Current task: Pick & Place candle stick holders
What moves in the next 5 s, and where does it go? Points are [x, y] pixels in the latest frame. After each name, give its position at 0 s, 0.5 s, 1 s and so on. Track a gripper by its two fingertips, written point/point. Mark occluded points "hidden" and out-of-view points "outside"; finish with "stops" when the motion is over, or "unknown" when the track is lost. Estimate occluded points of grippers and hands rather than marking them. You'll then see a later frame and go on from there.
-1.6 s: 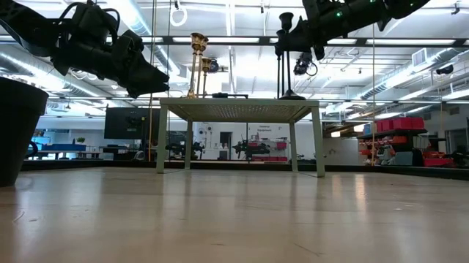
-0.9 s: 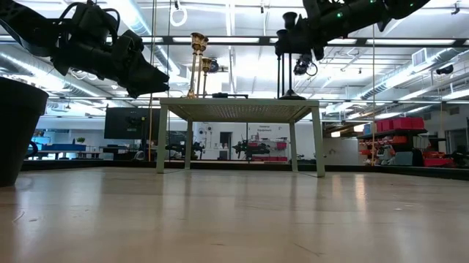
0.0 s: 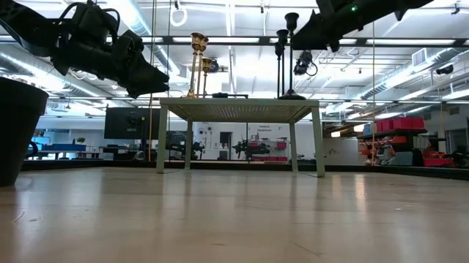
robot's left gripper: [170, 88]/[169, 80] [170, 89]/[169, 80] [170, 89]/[170, 81] [170, 89]/[170, 82] [170, 89]/[170, 82] [168, 93]/[166, 86] [151, 104]/[152, 95] [138, 90]/[142, 82] [139, 85]/[140, 79] stops
robot's right gripper: [289, 42]/[293, 48] [302, 37]/[304, 44] [313, 38]/[311, 48] [324, 55]/[319, 69] [334, 73]/[328, 86] [334, 85]/[329, 96] [333, 88]/[329, 98] [331, 90]/[328, 100] [332, 87]/[328, 97] [334, 59]/[327, 69] [334, 59]/[327, 71]

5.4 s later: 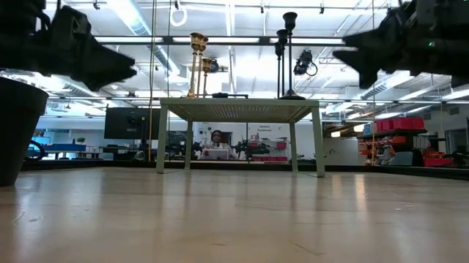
robot's left gripper: [139, 76]/[137, 67] [125, 36]/[121, 20] [125, 35]/[121, 18] [125, 35]/[121, 18] [125, 35]/[121, 18] [125, 35]/[121, 18] [125, 35]/[121, 19] [130, 49]/[126, 34] [125, 66]/[110, 53] [115, 57]/[94, 41] [115, 56]/[94, 40]
robot's right gripper: [339, 42]/[332, 55] outside/[361, 4] outside outside outside/[384, 1] [377, 60]/[368, 67] [377, 64]/[368, 70] stops

